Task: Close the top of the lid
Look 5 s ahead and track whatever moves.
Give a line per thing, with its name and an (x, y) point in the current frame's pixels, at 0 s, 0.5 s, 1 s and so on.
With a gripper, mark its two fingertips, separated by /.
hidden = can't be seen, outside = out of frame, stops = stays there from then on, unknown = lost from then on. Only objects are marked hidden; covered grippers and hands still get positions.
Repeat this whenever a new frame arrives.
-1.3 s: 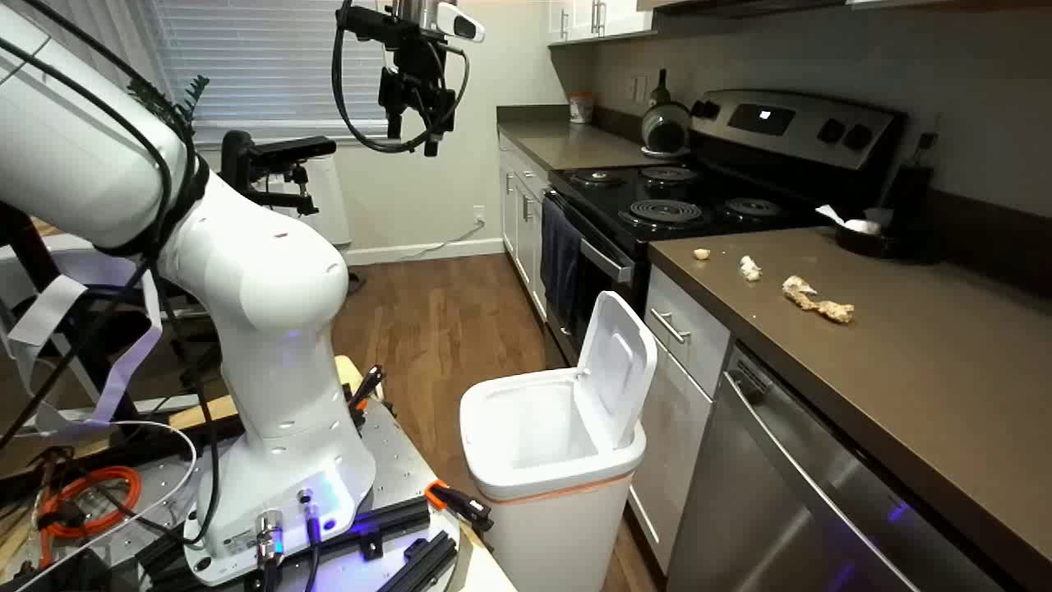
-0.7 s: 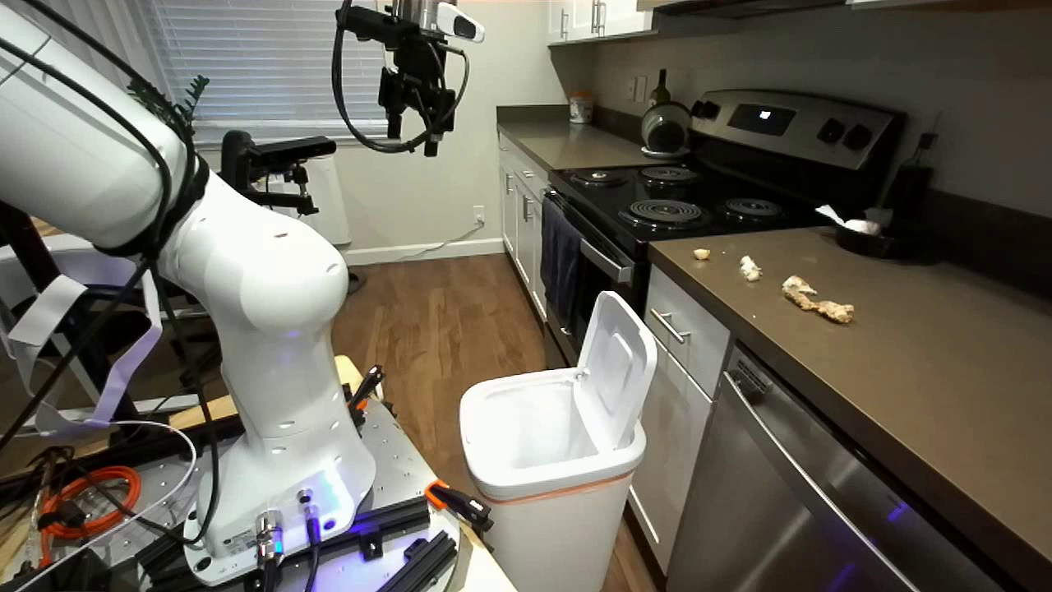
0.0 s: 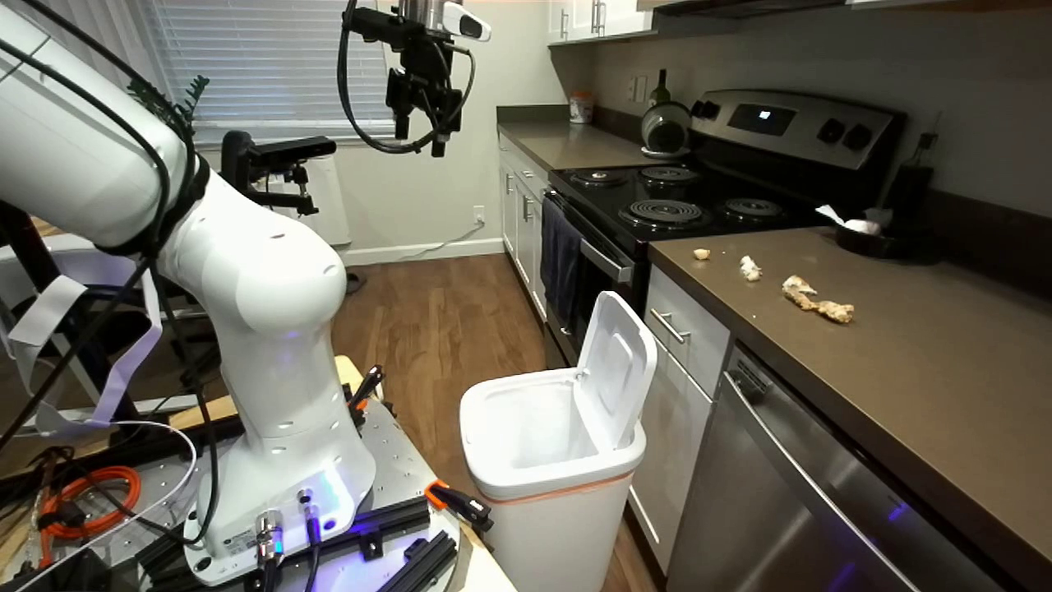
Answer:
white trash can lid: (616, 368) (616, 368) (616, 368) (616, 368) (616, 368) (616, 368) (616, 368) (616, 368) (610, 370) (599, 372) (586, 377)
gripper: (437, 156)/(404, 141) (519, 158)/(486, 148) (593, 185)/(561, 173) (619, 220)/(589, 209) (628, 246)/(599, 234) (661, 254)/(636, 247) (666, 272)/(647, 264) (667, 292)/(660, 288) (658, 307)/(657, 306) (620, 322)/(619, 321) (568, 343)/(567, 342)

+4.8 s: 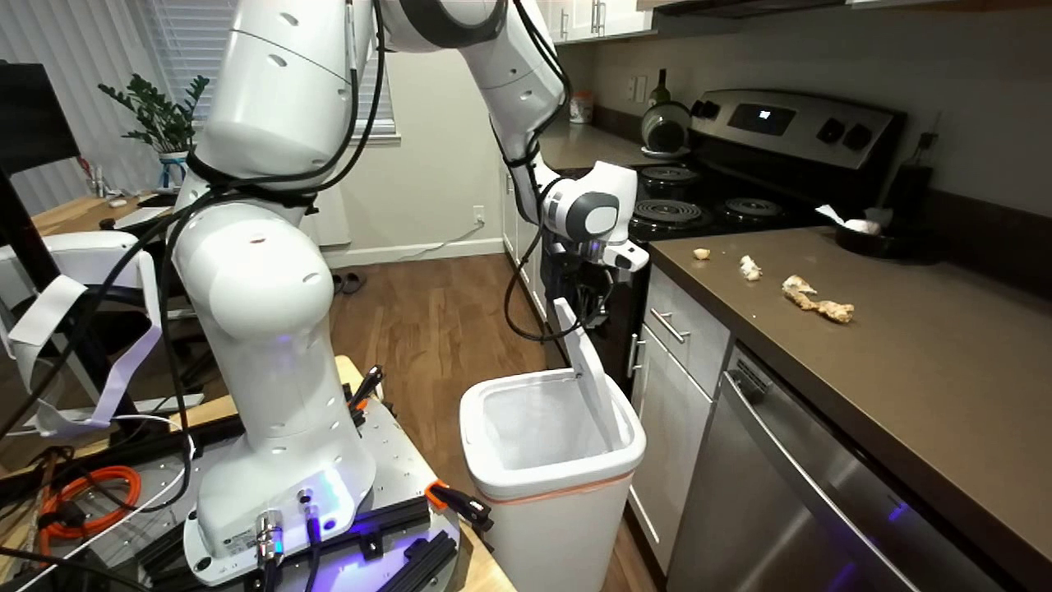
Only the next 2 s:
white trash can lid: (592, 373) (579, 381) (579, 381) (560, 399) (556, 413)
gripper: (587, 336)/(586, 335) (558, 349)/(557, 347) (571, 365)/(571, 364) (547, 386)/(547, 385) (526, 403)/(526, 402)

